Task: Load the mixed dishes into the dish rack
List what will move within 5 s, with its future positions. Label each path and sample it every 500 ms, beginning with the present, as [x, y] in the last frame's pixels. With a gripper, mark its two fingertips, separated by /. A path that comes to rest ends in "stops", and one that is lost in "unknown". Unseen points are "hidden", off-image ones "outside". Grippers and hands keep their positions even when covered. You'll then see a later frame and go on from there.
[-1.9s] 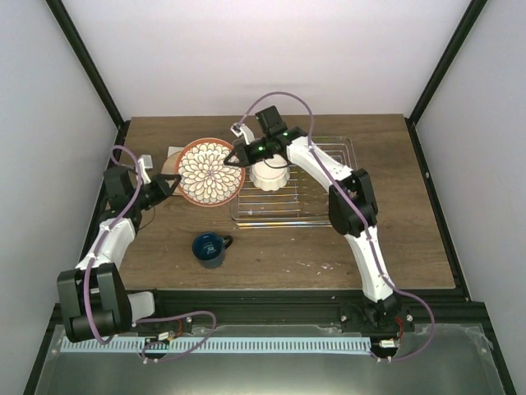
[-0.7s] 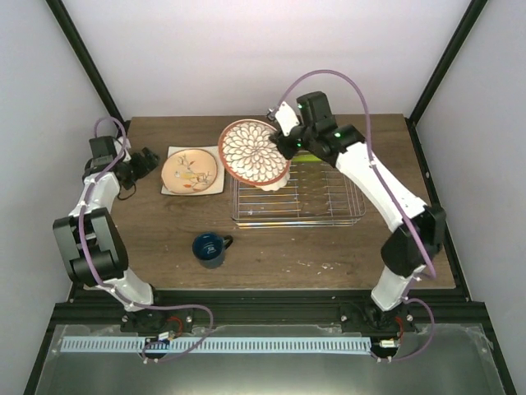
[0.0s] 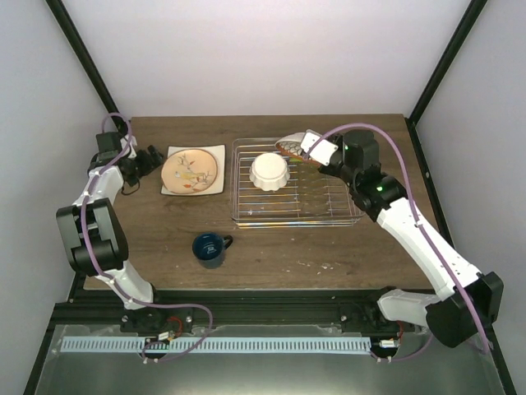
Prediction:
petal-patterned plate with brown rim: [306, 148] [310, 159] [315, 170] [310, 178] [310, 181] [313, 183] stops
robot's left gripper: [143, 171]/[163, 157] [143, 171]/[163, 157] [143, 171]/[163, 157] [145, 177]/[165, 163] [147, 179]/[167, 165] [149, 178]/[169, 164] [151, 180]/[171, 166] [156, 177]/[173, 167] [163, 171]/[166, 169] [167, 173]/[171, 171] [174, 170]/[175, 169]
robot's right gripper: [322, 139]/[324, 136] [331, 157]/[332, 154] [323, 164]/[324, 162] [312, 168]/[312, 164] [315, 177]/[317, 164] [322, 186]/[327, 161] [321, 198]/[325, 169] [292, 201]/[298, 172] [289, 202]/[295, 174] stops

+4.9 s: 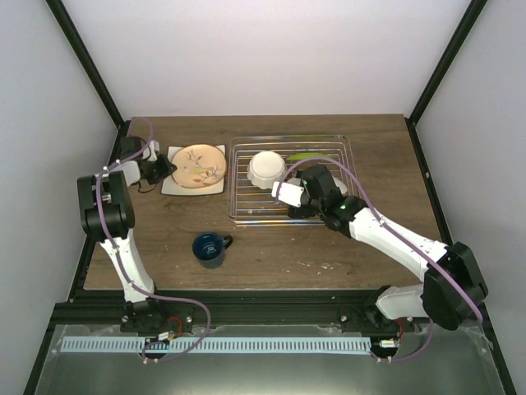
peach plate with bird design: [198, 166] [196, 174] [188, 164] [183, 156] [197, 155] [212, 160] [221, 162] [226, 164] [229, 165] [242, 152] [269, 152]
robot's left gripper: [173, 169]/[174, 169] [173, 179]/[173, 179] [163, 181]/[164, 180] [157, 164]/[157, 164] [173, 159]/[173, 159] [181, 163]/[181, 163] [195, 164]/[195, 164] [197, 164]/[197, 164] [195, 161]/[200, 158] [180, 135]/[190, 128] [170, 130]/[179, 121]
robot's right gripper: [288, 202]/[294, 176] [267, 184]/[276, 166] [242, 168]/[257, 148] [229, 171]/[243, 156] [231, 154]/[242, 148] [230, 151]/[242, 146] [230, 152]/[235, 151] [235, 152]/[237, 151] [238, 151]/[239, 150] [248, 138]/[250, 136] [280, 144]/[282, 139]

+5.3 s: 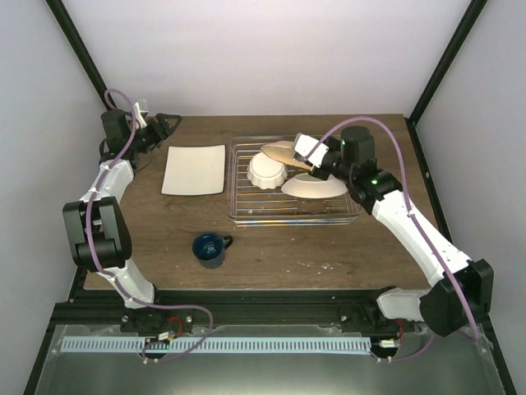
peach plate with bird design: [289, 156] [306, 159] [311, 172] [312, 166] [314, 160] [316, 154] [315, 155] [314, 162] [312, 167] [311, 163] [311, 157]
robot's right gripper: [299, 148]/[302, 143] [310, 156]/[312, 151] [312, 170]/[313, 166] [313, 169]/[313, 165] [316, 152]/[317, 148] [316, 155]/[316, 151] [319, 149]/[320, 144] [315, 160]/[316, 155] [313, 164]/[313, 159] [312, 163]/[312, 158] [313, 151]/[313, 146]

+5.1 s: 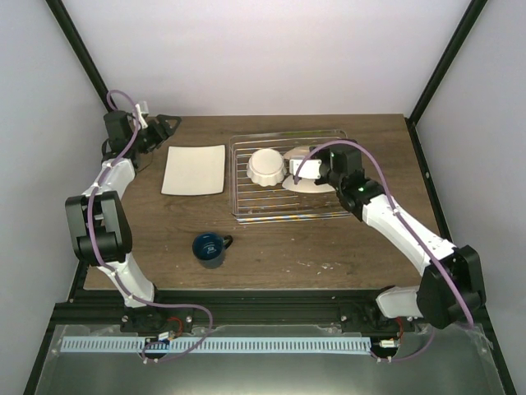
peach plate with bird design: [311, 155] [311, 161] [311, 168] stops
robot's left gripper: [170, 128]/[179, 119] [168, 128]/[177, 119] [169, 128]/[177, 119] [168, 128]/[177, 119] [169, 131]/[178, 122] [162, 140]/[173, 129] [159, 168]/[173, 156] [164, 190]/[177, 177] [179, 192]/[184, 184] [183, 193]/[184, 191] [171, 196]/[171, 196]
robot's right gripper: [312, 152]/[312, 148] [311, 155]/[311, 151] [310, 166]/[310, 162] [310, 164]/[311, 153] [310, 172]/[311, 157] [301, 183]/[305, 166] [277, 137]/[290, 121] [274, 141]/[287, 126] [274, 145]/[287, 131] [273, 150]/[285, 136] [264, 157]/[274, 144]

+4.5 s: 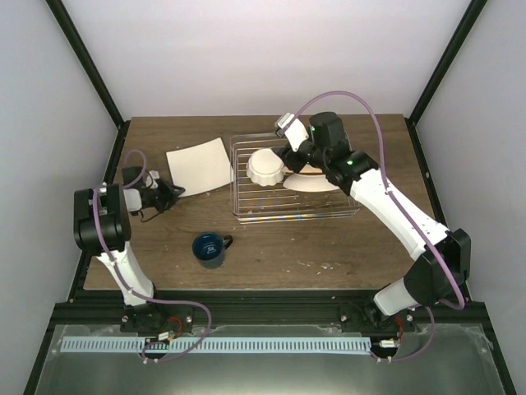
square cream plate: [199, 167] [188, 172] [178, 170] [182, 154] [193, 148] [199, 151] [202, 154] [204, 154] [206, 153] [206, 155] [213, 156]
robot's left gripper: [183, 193]/[184, 191] [170, 195]/[170, 195] [163, 196]/[163, 195] [156, 174]/[156, 174] [171, 176]/[171, 176] [177, 182]/[177, 181] [179, 182]/[179, 182] [180, 182]/[180, 181] [183, 183]/[183, 183] [185, 187]/[185, 183] [185, 190]/[187, 178]
robot's right gripper: [273, 150]/[285, 137] [263, 157]/[274, 144] [252, 156]/[261, 144] [237, 143]/[247, 133] [231, 151]/[241, 142] [227, 152]/[236, 145] [229, 154]/[238, 147] [226, 159]/[233, 153] [223, 157]/[226, 154] [223, 155]/[225, 154] [227, 155]/[229, 154]

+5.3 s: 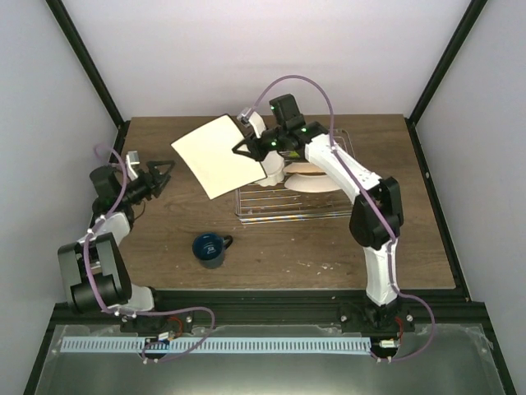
peach plate with bird design: [311, 168] [311, 168] [311, 168] [311, 168] hidden [311, 168] [314, 167] [316, 165] [316, 165] [318, 163] [320, 161]
square cream plate: [219, 156] [226, 156] [240, 153] [266, 166] [269, 180] [280, 191] [301, 202] [320, 209] [325, 209] [325, 206] [325, 203]
white scalloped bowl: [265, 167] [265, 167] [265, 167] [265, 167] [265, 167] [265, 167] [266, 167] [267, 166] [267, 166] [271, 162] [273, 159]
small green plate: [307, 152] [307, 152] [307, 152] hidden hidden [309, 151] [310, 151] [311, 151] [311, 151] [315, 148] [317, 147]
robot's right gripper: [235, 149]/[236, 148] [243, 150]/[244, 148] [254, 145]/[256, 143] [278, 159]/[279, 156] [280, 176]/[280, 173] [284, 189]/[284, 186] [292, 194]/[293, 191] [315, 204]/[315, 200] [323, 208]/[323, 205] [324, 204]/[324, 201] [324, 200]/[325, 197]

